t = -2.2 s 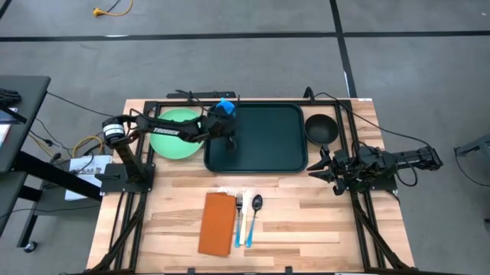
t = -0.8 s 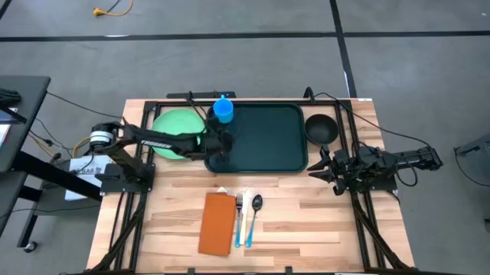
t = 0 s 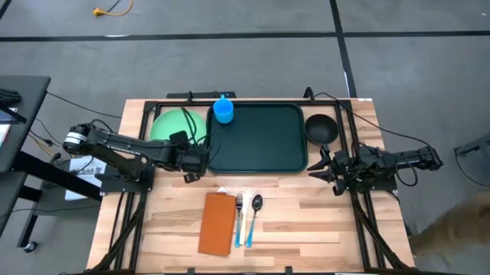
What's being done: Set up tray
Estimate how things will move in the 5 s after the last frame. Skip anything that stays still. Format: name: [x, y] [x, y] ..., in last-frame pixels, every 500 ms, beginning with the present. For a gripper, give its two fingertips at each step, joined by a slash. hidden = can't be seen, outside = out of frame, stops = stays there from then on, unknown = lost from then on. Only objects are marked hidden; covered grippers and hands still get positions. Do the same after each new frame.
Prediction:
green plate: [178, 134] [178, 134] [178, 134] [178, 134] [178, 134] [176, 134] [172, 134] [168, 134] [191, 144] [214, 149] [236, 150]
robot's left gripper: [193, 152]/[195, 158] [182, 156]/[183, 164] [175, 156]/[177, 163] [177, 155]/[180, 162] [175, 154]/[179, 160] [177, 158]/[178, 160] [176, 159]/[176, 159] [179, 156]/[179, 156] [195, 167]/[195, 167] [206, 176]/[206, 176] [220, 172]/[220, 172]

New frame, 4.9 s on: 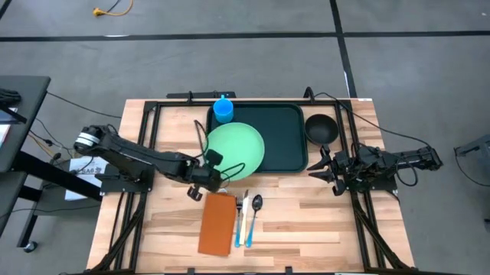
green plate: [234, 152] [245, 144] [247, 142] [244, 142] stops
robot's left gripper: [217, 176]/[217, 176] [228, 166]/[228, 167] [231, 165]/[231, 165] [230, 162]/[230, 162] [229, 163]/[229, 163] [231, 162]/[229, 166] [244, 168]/[242, 173] [260, 153]/[258, 158] [256, 161]/[254, 166] [230, 159]/[228, 164] [219, 150]/[218, 155]
robot's right gripper: [309, 174]/[307, 170] [309, 174]/[307, 170] [308, 175]/[307, 171] [308, 175]/[307, 171] [308, 175]/[307, 171] [308, 175]/[307, 171] [308, 175]/[307, 170] [308, 169]/[307, 165] [312, 149]/[313, 146] [315, 135]/[317, 132] [316, 135]/[318, 133]

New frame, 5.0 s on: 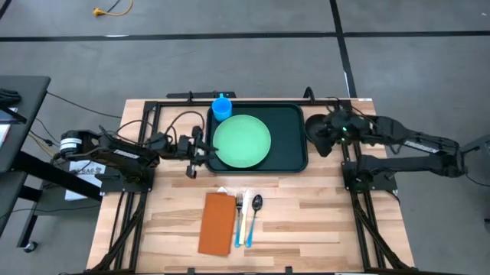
black bowl: [322, 130] [322, 130] [322, 130] [322, 130] [322, 130] [322, 129] [322, 128] [322, 128] [325, 129] [313, 129] [291, 126]
robot's right gripper: [316, 135]/[318, 133] [314, 146]/[316, 143] [312, 152]/[315, 145] [315, 153]/[318, 146] [318, 159]/[320, 156] [318, 149]/[321, 141] [314, 146]/[318, 136] [313, 149]/[316, 140] [320, 148]/[321, 146] [323, 144]/[323, 144] [296, 136]/[296, 136]

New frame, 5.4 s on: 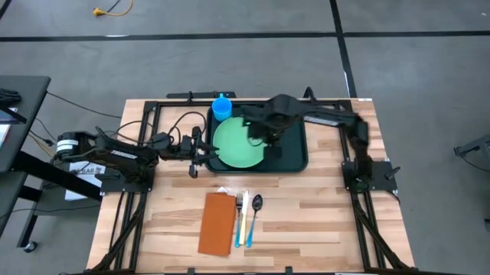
black bowl: [274, 125] [247, 134] [245, 136] stops
robot's left gripper: [220, 149]/[219, 155] [210, 143]/[211, 148] [211, 147]/[211, 152] [211, 149]/[211, 154] [211, 149]/[211, 154] [211, 149]/[211, 154] [211, 149]/[211, 154] [211, 149]/[211, 154] [211, 149]/[211, 154] [211, 150]/[211, 155] [211, 158]/[211, 162]
robot's right gripper: [270, 140]/[270, 140] [253, 150]/[253, 150] [250, 148]/[250, 148] [253, 153]/[253, 153] [253, 153]/[253, 153] [253, 156]/[252, 153] [252, 154]/[251, 150] [253, 158]/[252, 154] [253, 144]/[252, 139] [258, 138]/[259, 133] [277, 137]/[279, 133]

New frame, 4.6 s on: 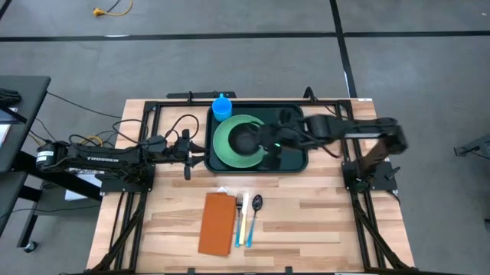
robot's left gripper: [211, 151]/[211, 155] [211, 158]/[211, 162] [216, 158]/[217, 163] [227, 187]/[227, 192] [213, 217]/[213, 223] [214, 239]/[213, 245] [211, 234]/[210, 240] [212, 232]/[212, 237] [211, 228]/[212, 234] [218, 231]/[218, 242] [220, 244]/[220, 257]
robot's right gripper: [262, 140]/[263, 135] [280, 135]/[282, 131] [295, 126]/[298, 122] [292, 132]/[294, 128] [290, 139]/[292, 135] [290, 138]/[292, 134] [290, 138]/[292, 134] [289, 141]/[291, 138] [288, 149]/[290, 145] [288, 159]/[289, 154] [288, 159]/[289, 155]

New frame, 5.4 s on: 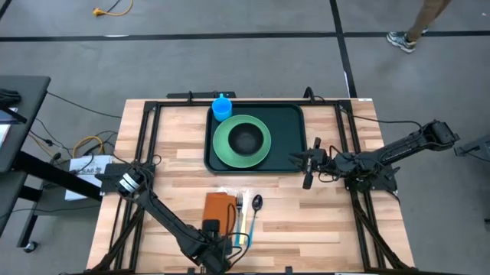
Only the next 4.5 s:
orange napkin: [217, 224] [217, 224] [217, 224] [217, 225] [216, 219] [217, 214] [222, 211] [226, 208] [217, 184] [245, 189]
robot's left gripper: [217, 243]/[216, 255] [216, 244]/[215, 257] [215, 245]/[214, 257] [211, 251]/[211, 252] [210, 240]/[210, 240] [213, 223]/[213, 223] [220, 215]/[220, 215] [218, 207]/[218, 207] [197, 175]/[197, 175] [233, 180]/[233, 180]
robot's right gripper: [288, 159]/[289, 155] [288, 159]/[289, 155] [288, 159]/[289, 155] [288, 159]/[289, 155] [288, 159]/[289, 155] [287, 159]/[289, 155] [287, 166]/[287, 161] [287, 166]/[287, 161] [283, 168]/[283, 164] [281, 179]/[281, 174]

